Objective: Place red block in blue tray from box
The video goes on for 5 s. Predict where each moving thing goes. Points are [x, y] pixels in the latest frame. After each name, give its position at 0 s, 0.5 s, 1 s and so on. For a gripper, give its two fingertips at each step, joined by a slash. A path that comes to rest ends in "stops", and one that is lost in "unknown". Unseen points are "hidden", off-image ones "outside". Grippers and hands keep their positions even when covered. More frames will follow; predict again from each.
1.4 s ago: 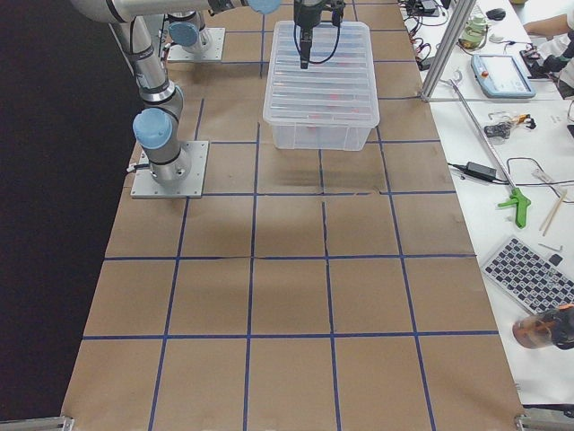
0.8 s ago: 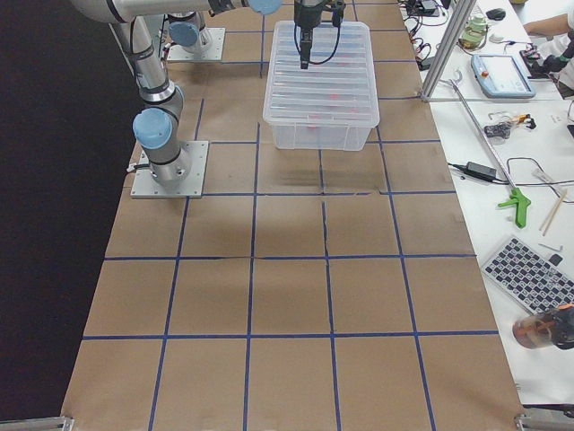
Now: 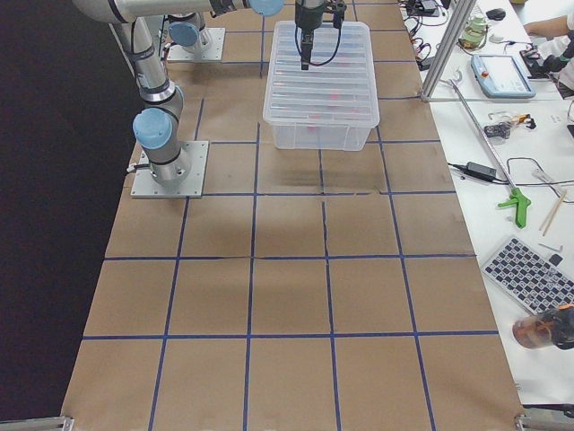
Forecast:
clear ribbed plastic lid: [321, 72] [321, 72] [321, 72] [321, 72] [321, 72] [321, 72] [321, 73] [322, 76] [322, 80] [323, 84] [323, 88]
robot's right gripper: [306, 51]/[305, 70] [307, 54]/[306, 73] [313, 64]/[312, 83] [320, 84]/[319, 104] [317, 103]/[316, 123] [308, 114]/[306, 134] [304, 120]/[303, 139] [304, 125]/[303, 144] [306, 131]/[306, 150] [306, 136]/[307, 156] [306, 142]/[308, 162]

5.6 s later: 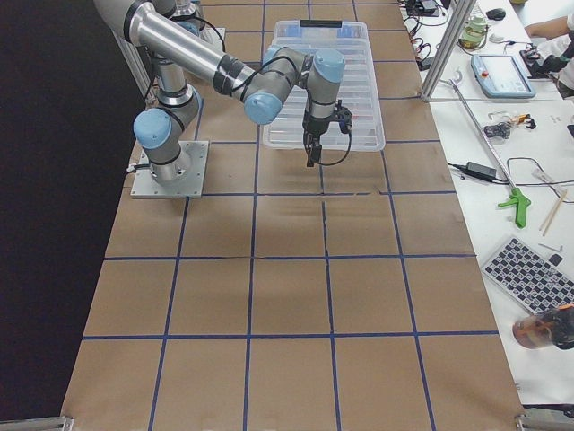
clear ribbed plastic lid: [324, 92] [324, 96] [324, 100] [323, 106] stops
robot's left gripper: outside outside outside/[302, 0] [326, 4]/[306, 7] [325, 25]/[305, 27] [327, 49]/[307, 49] [324, 60]/[306, 59] [323, 66]/[309, 66] [323, 64]/[315, 64] [324, 47]/[317, 47] [323, 14]/[316, 15]
robot's right gripper: [307, 148]/[310, 168] [307, 154]/[311, 174] [306, 160]/[310, 180] [306, 165]/[309, 187] [305, 169]/[309, 190] [321, 156]/[324, 177] [333, 110]/[335, 131] [328, 66]/[329, 84] [321, 49]/[320, 65] [317, 48]/[317, 66] [318, 53]/[318, 71]

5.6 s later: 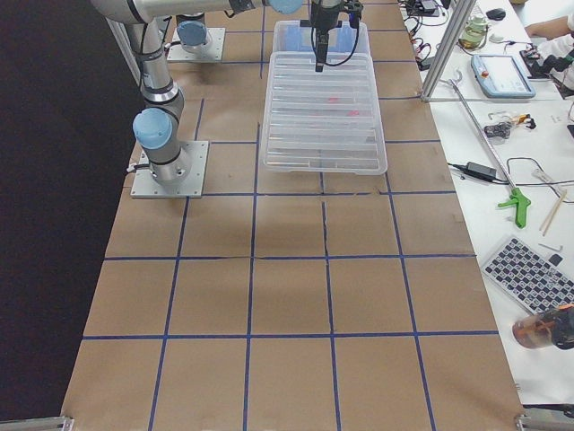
robot's left gripper: outside [323, 11]/[316, 11] [321, 28]/[315, 27] [321, 36]/[315, 35] [330, 23]/[313, 21] outside outside outside outside outside outside/[316, 1]
robot's right gripper: [320, 55]/[319, 73] [326, 75]/[324, 95] [327, 111]/[327, 133] [326, 151]/[326, 173] [323, 181]/[320, 203] [318, 184]/[315, 206] [319, 177]/[316, 199] [320, 168]/[318, 191] [319, 161]/[317, 183] [319, 157]/[317, 180] [319, 147]/[318, 171]

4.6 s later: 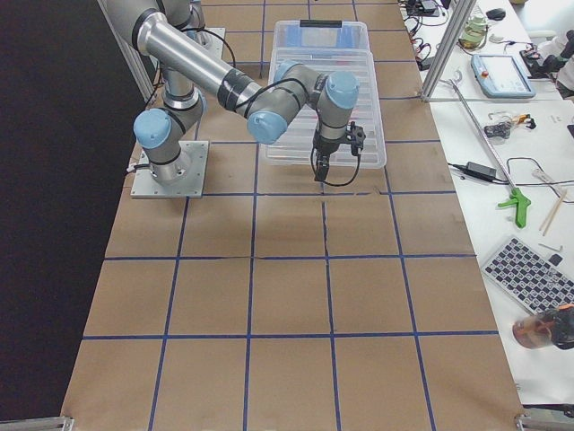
clear ribbed plastic lid: [323, 105] [323, 105] [323, 103] [322, 99] [322, 95] [321, 91] [321, 86] [321, 82] [321, 78] [321, 75] [321, 72]
robot's left gripper: outside/[317, 0] outside/[316, 1] outside outside stops
robot's right gripper: [319, 156]/[318, 179] [319, 146]/[318, 169] [319, 140]/[319, 164] [314, 135]/[314, 159] [312, 131]/[311, 155] [311, 126]/[311, 150] [310, 119]/[310, 143] [308, 111]/[308, 135] [307, 107]/[307, 130] [307, 102]/[307, 126] [308, 101]/[308, 125]

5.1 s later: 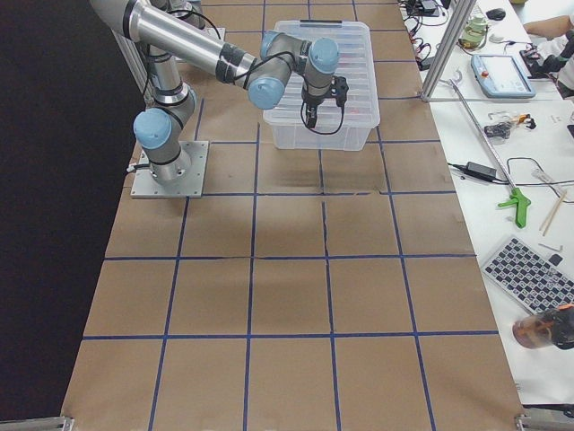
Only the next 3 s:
robot's right gripper: [308, 101]/[308, 125] [318, 96]/[320, 118] [318, 66]/[318, 86] [312, 49]/[310, 67] stops

